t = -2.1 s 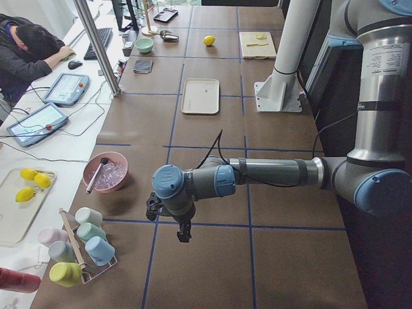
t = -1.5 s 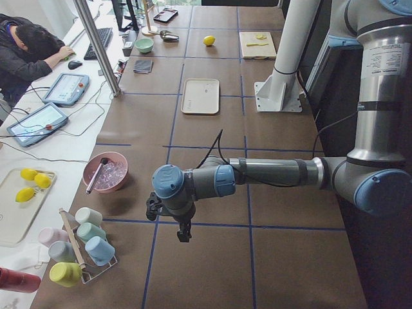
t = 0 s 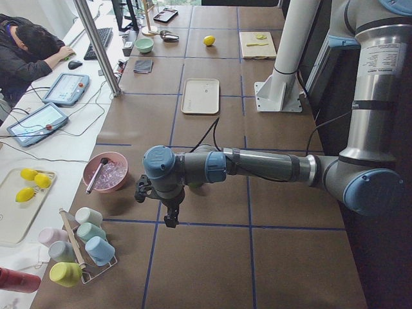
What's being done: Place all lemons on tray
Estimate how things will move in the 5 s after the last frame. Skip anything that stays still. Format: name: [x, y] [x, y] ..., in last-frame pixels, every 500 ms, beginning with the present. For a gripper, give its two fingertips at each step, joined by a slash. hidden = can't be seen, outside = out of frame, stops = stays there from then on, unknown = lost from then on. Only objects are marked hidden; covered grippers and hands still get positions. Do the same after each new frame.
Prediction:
yellow lemon: [209, 41] [209, 41] [209, 41] [209, 41] [209, 41] [209, 41] [208, 37] [206, 33] [202, 26] [204, 37] [206, 48]
robot's left gripper: [176, 223]/[181, 199] [170, 215]/[178, 193] [169, 202]/[174, 181] [169, 198]/[174, 178] [170, 198]/[174, 178] [171, 197]/[176, 178] [176, 191]/[179, 173] [179, 187]/[182, 170] [186, 189]/[189, 172] [193, 188]/[196, 172] [193, 189]/[196, 173]
robot's right gripper: outside [202, 7]/[202, 3] [201, 24]/[201, 19] [206, 35]/[206, 29] [210, 42]/[208, 36] [210, 46]/[209, 39] [209, 45]/[208, 40] [206, 36]/[206, 32] [201, 31]/[201, 26] [198, 31]/[198, 26] [204, 47]/[203, 42]

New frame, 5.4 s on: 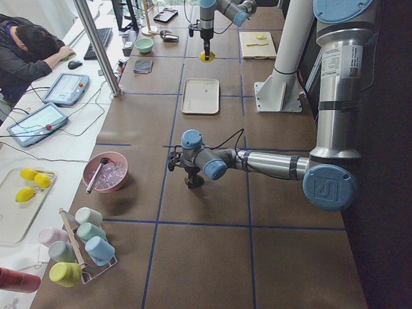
yellow lemon: [207, 57] [205, 71] [202, 77] [198, 82] stops
dark green lemon: [194, 181] [195, 166] [199, 147] [204, 127] [205, 111] [207, 96] [201, 101] [200, 101] [199, 102] hidden hidden
robot's left gripper: [193, 187]/[195, 174] [193, 173]/[195, 162] [198, 152]/[198, 141] [203, 134]/[202, 123] [214, 109]/[212, 100] [207, 102]/[205, 94] [202, 106]/[200, 99] [199, 106]/[198, 99] [196, 106]/[194, 95] [191, 112]/[192, 101] [181, 142]/[186, 128]
robot's right gripper: [207, 62]/[206, 57] [205, 76]/[204, 70] [200, 86]/[200, 79] [198, 89]/[198, 82] [192, 74]/[192, 66] [191, 48]/[191, 41] [194, 34]/[194, 27] [196, 29]/[195, 22] [199, 22]/[197, 15] [205, 13]/[202, 7] [207, 7]/[205, 2]

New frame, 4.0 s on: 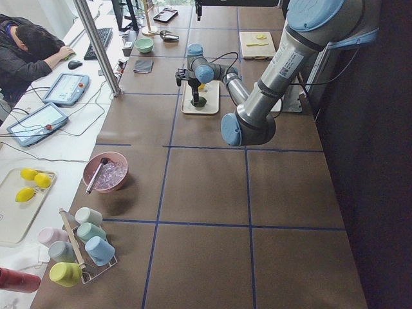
robot's left gripper: [196, 106]/[194, 95] [191, 113]/[192, 102] [181, 143]/[186, 129] [179, 190]/[186, 171] [180, 221]/[186, 198] [180, 224]/[186, 201] stops
robot's right gripper: [199, 22]/[197, 15] [205, 12]/[202, 7] [207, 7]/[205, 2] [207, 5]/outside stops

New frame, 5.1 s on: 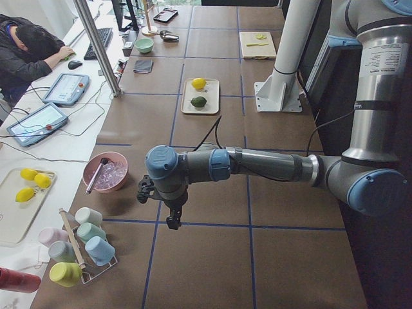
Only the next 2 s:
robot's left gripper: [179, 225]/[185, 201] [178, 225]/[184, 201] [179, 226]/[183, 202] [179, 228]/[183, 204] [177, 233]/[181, 209]

